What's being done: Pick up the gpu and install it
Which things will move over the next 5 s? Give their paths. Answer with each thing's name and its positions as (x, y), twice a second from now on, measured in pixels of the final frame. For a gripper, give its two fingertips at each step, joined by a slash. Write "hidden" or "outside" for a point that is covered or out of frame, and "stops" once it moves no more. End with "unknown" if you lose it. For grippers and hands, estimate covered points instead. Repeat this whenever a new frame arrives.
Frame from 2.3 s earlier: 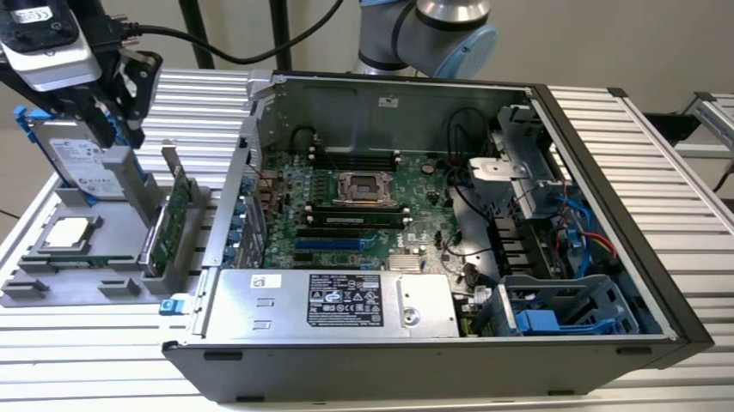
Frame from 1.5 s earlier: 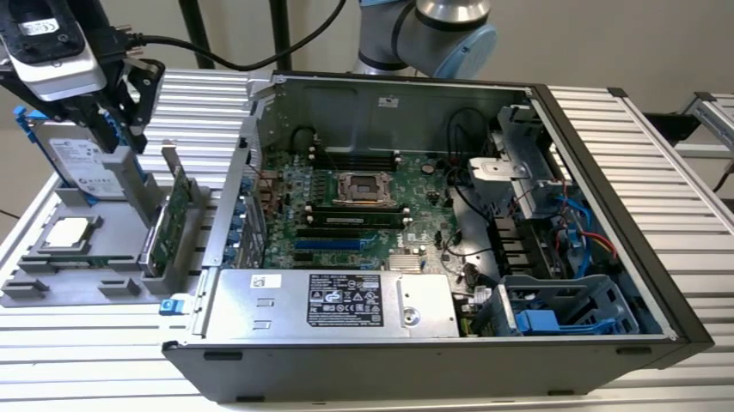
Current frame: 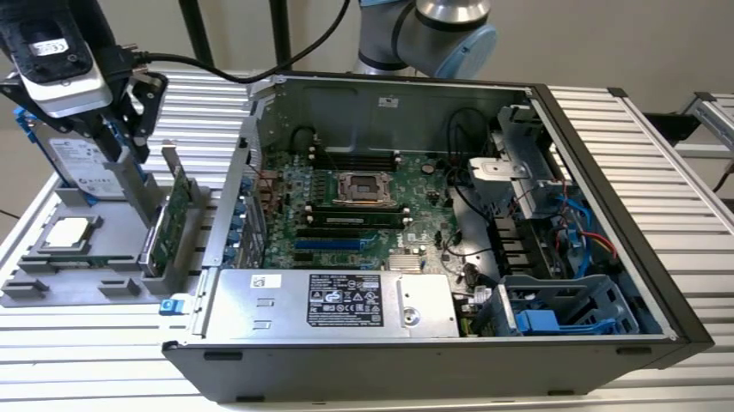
gripper: (173, 150)/(89, 149) (172, 153)/(88, 151) (171, 156)/(87, 154) (171, 159)/(87, 157) (171, 162)/(88, 159) (173, 166)/(90, 163) (173, 168)/(92, 165) (175, 171)/(94, 168) (176, 174)/(96, 172) (177, 178)/(98, 175) (179, 181)/(100, 178)

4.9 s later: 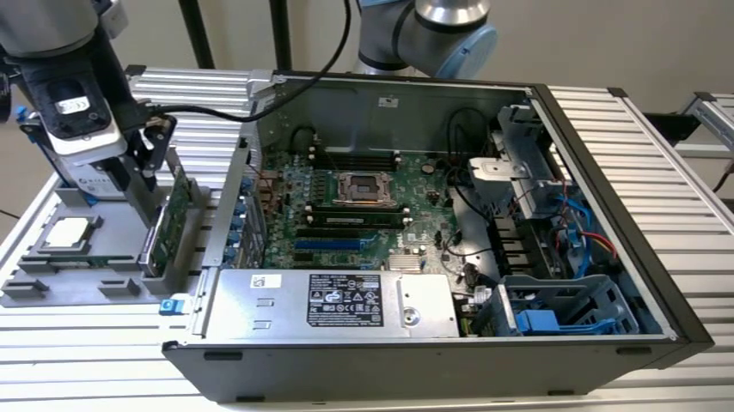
gripper: (179, 180)/(100, 178) (180, 184)/(102, 181) (181, 187)/(104, 184) (182, 190)/(106, 187) (183, 191)/(107, 188) (183, 192)/(108, 189) (185, 195)/(110, 193) (187, 198)/(113, 196) (188, 201)/(115, 199) (190, 205)/(117, 203) (191, 208)/(119, 206)

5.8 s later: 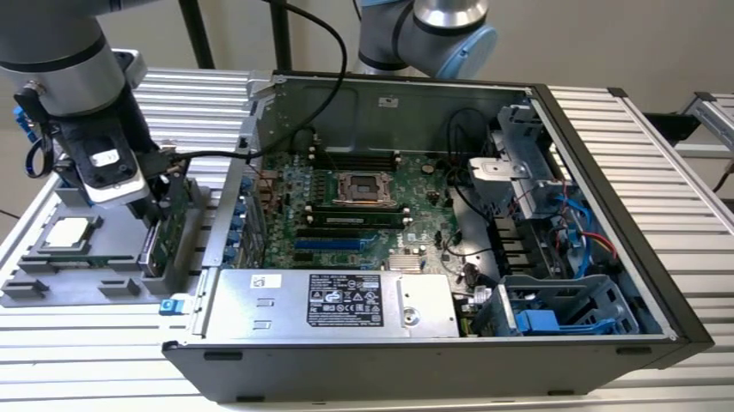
gripper: (191, 209)/(120, 207) (192, 211)/(121, 209) (193, 214)/(123, 212) (195, 217)/(125, 215) (196, 220)/(127, 218) (197, 223)/(128, 221) (197, 223)/(128, 221) (166, 227)/(166, 227) stops

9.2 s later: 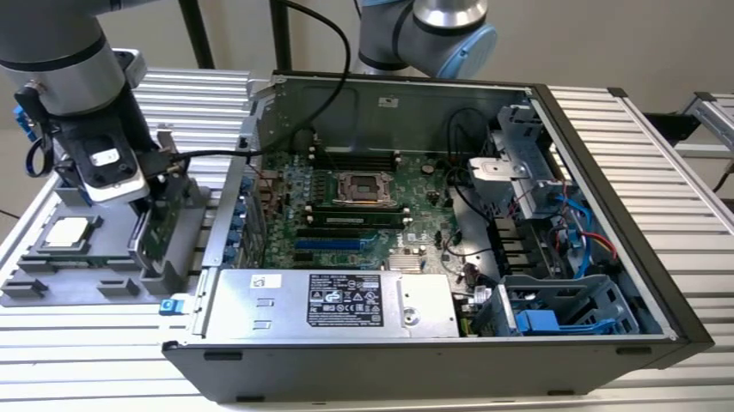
green graphics card: (161, 213) (159, 210) (157, 206) (155, 203) (153, 200) (151, 197) (149, 194) (148, 191) (146, 188) (145, 185) (143, 182)
gripper: (159, 214)/(159, 214) (158, 211)/(158, 211) (156, 207)/(156, 207) (154, 204)/(154, 204) (152, 201)/(152, 201) (151, 198)/(151, 198) (149, 195)/(149, 195) (147, 191)/(147, 191) (146, 188)/(146, 188) (144, 185)/(144, 185) (142, 182)/(142, 182)

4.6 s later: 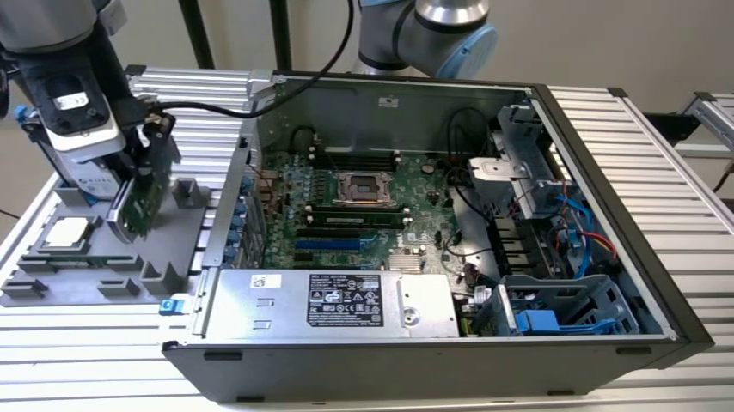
green graphics card: (145, 184) (143, 181) (141, 178) (139, 175) (137, 172) (135, 168) (132, 163) (131, 158) (128, 153) (126, 149) (124, 144)
gripper: (144, 185)/(144, 185) (142, 182)/(142, 182) (140, 178)/(140, 178) (139, 175)/(139, 175) (137, 172)/(137, 172) (135, 168)/(135, 168) (132, 164)/(132, 164) (130, 159)/(130, 159) (127, 154)/(127, 154) (125, 149)/(125, 149) (122, 144)/(122, 144)

